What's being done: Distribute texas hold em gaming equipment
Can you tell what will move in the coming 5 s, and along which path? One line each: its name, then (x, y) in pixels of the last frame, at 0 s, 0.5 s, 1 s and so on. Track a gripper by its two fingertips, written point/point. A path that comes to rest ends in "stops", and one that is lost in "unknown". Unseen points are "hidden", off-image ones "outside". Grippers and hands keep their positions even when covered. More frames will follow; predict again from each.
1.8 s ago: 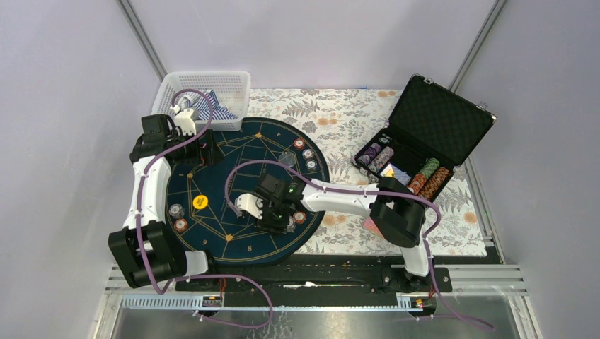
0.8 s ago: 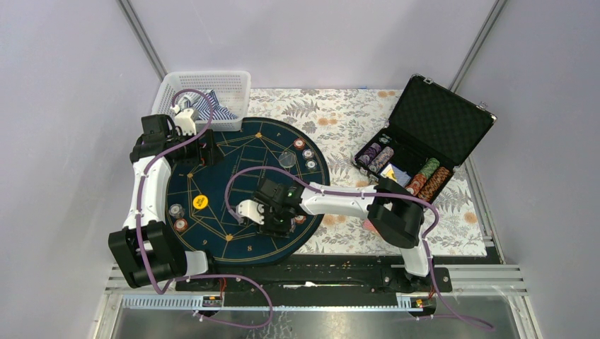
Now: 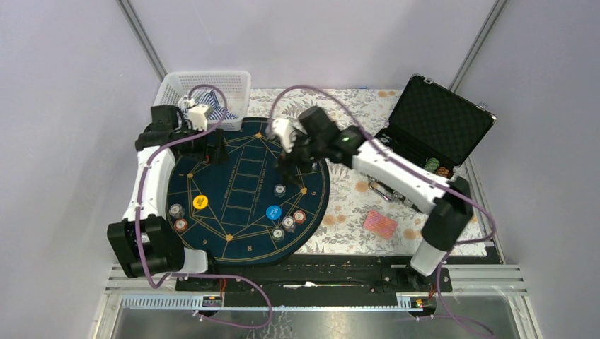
gray-and-white poker chip stack: (279, 190) (279, 190) hidden hidden hidden hidden (174, 196) stops
left gripper: (210, 164)/(226, 161) (257, 182)/(269, 175) (269, 188)/(279, 181) (274, 193)/(284, 186) (253, 195)/(263, 189) (215, 195)/(226, 191) (178, 196)/(189, 193) (168, 199)/(180, 196) (168, 200)/(181, 198) (171, 193)/(185, 191) (178, 175)/(194, 173)
right gripper: (284, 180)/(299, 184) (336, 172)/(350, 176) (347, 173)/(360, 177) (351, 175)/(364, 179) (352, 176)/(366, 181) (351, 178)/(366, 182) (351, 179)/(366, 183) (351, 180)/(366, 184) (351, 181)/(366, 184) (356, 190)/(371, 197) (371, 212)/(386, 226)

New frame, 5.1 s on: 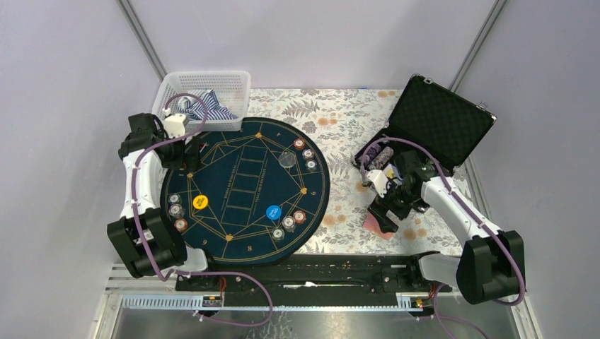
red-backed card deck: (380, 224) (380, 224) (380, 224) (369, 213) (339, 185) (320, 184) (312, 187) (309, 182) (307, 178) stops
left gripper: (180, 171)/(196, 169) (180, 171)/(196, 169) (180, 166)/(197, 164) (205, 160)/(220, 157) (273, 166)/(277, 159) (306, 174)/(306, 164) (311, 179)/(312, 169) (311, 182)/(312, 171) (310, 184)/(311, 173) stops
right gripper: (374, 217)/(389, 232) (365, 226)/(386, 239) (363, 223)/(385, 236) (354, 215)/(373, 221) (335, 193)/(344, 184) (318, 191)/(326, 179) (311, 194)/(319, 183) (310, 191)/(317, 179) stops

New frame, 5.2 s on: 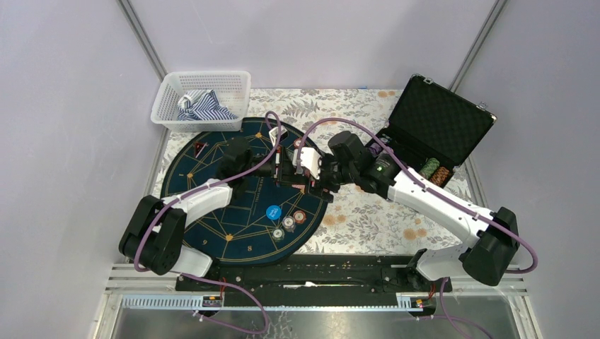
red-backed card deck: (303, 179) (302, 181) (304, 183) (305, 184) (306, 185) (305, 185) (299, 184) (291, 168) (289, 164) (289, 162) (287, 159)
left gripper: (305, 183)/(306, 172) (304, 184)/(305, 174) (299, 182)/(300, 172) (297, 181)/(297, 172) (295, 181)/(296, 172) (294, 181)/(295, 173) (303, 186)/(304, 180) (291, 172)/(291, 169) (288, 169)/(287, 166) stops
right gripper: (307, 189)/(313, 177) (306, 190)/(312, 178) (306, 192)/(312, 181) (309, 192)/(314, 182) (309, 193)/(314, 183) (309, 193)/(314, 183) (306, 194)/(313, 182) (321, 158)/(339, 167) (321, 156)/(325, 153) (310, 162)/(312, 157) (308, 163)/(310, 157)

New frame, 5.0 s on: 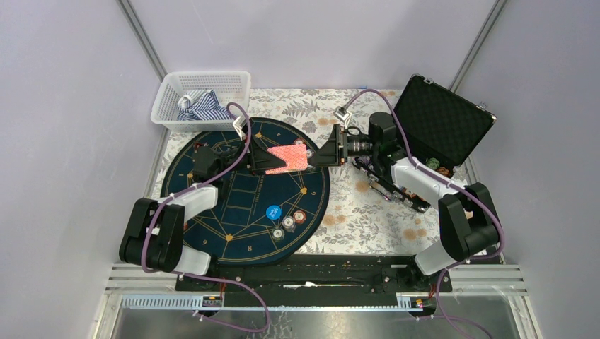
red-backed card deck: (287, 159) (287, 159) (289, 161) (291, 165) (292, 169) (292, 170) (293, 172) (293, 173) (293, 173) (293, 176) (292, 181)
left gripper: (286, 165)/(285, 162) (286, 165)/(285, 162) (288, 167)/(287, 165) (290, 171)/(289, 168) (291, 174)/(291, 171) (292, 175)/(291, 172) (292, 177)/(291, 174) (292, 178)/(292, 175) (293, 177)/(292, 174) (296, 181)/(296, 176) (295, 184)/(296, 177)
right gripper: (307, 163)/(309, 157) (307, 164)/(308, 158) (308, 165)/(310, 159) (310, 164)/(312, 158) (312, 162)/(314, 156) (312, 165)/(314, 158) (312, 167)/(314, 160) (313, 167)/(316, 161) (318, 155)/(337, 160) (297, 188)/(309, 179) (293, 191)/(300, 181)

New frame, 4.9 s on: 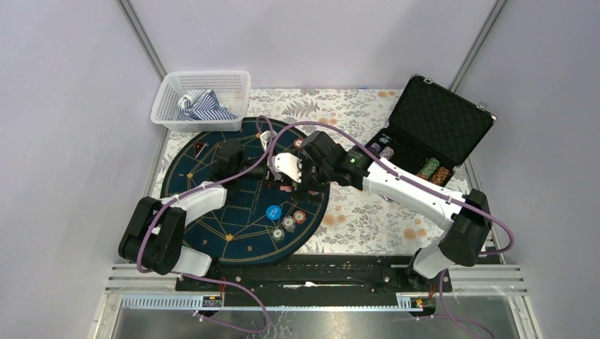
red-backed card deck: (292, 181) (292, 183) (297, 186) (297, 186) (299, 187) (300, 188) (304, 186) (306, 185) (309, 185) stops
red-backed playing card: hidden hidden hidden hidden hidden (295, 186) (294, 184) (291, 180) (281, 176) (261, 198) (262, 207)
left gripper: (295, 184)/(296, 177) (295, 184)/(296, 176) (292, 184)/(293, 174) (290, 182)/(291, 174) (289, 182)/(290, 173) (290, 181)/(290, 176) (292, 182)/(291, 178) (288, 177)/(287, 174) (276, 173)/(275, 171) (256, 195)/(257, 193) (257, 204)/(259, 202)
right gripper: (292, 191)/(300, 181) (293, 192)/(300, 183) (300, 195)/(305, 185) (301, 194)/(306, 185) (304, 196)/(308, 186) (305, 196)/(309, 186) (306, 194)/(311, 184) (308, 194)/(312, 184) stops

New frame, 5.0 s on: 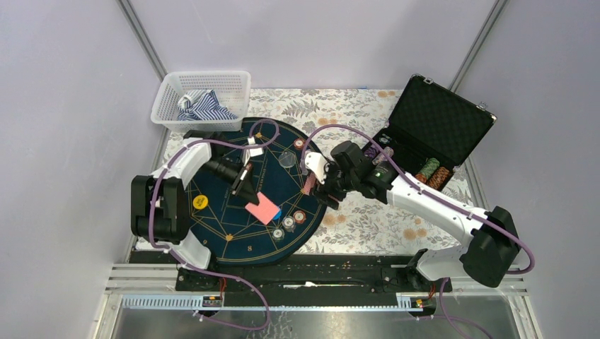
red-backed playing card: (262, 208) (291, 194) (303, 193) stops
red-backed playing card: hidden hidden hidden hidden hidden hidden (299, 178) (296, 176) (291, 173) (255, 160) (204, 170)
left gripper: (257, 204)/(259, 202) (285, 191)/(287, 189) (298, 191)/(300, 188) (286, 184)/(293, 178) (290, 174)/(290, 167) (295, 178)/(296, 171) (295, 178)/(295, 174) (292, 176)/(291, 173) (286, 174)/(285, 171) (249, 161)/(248, 158) (200, 171)/(199, 169)

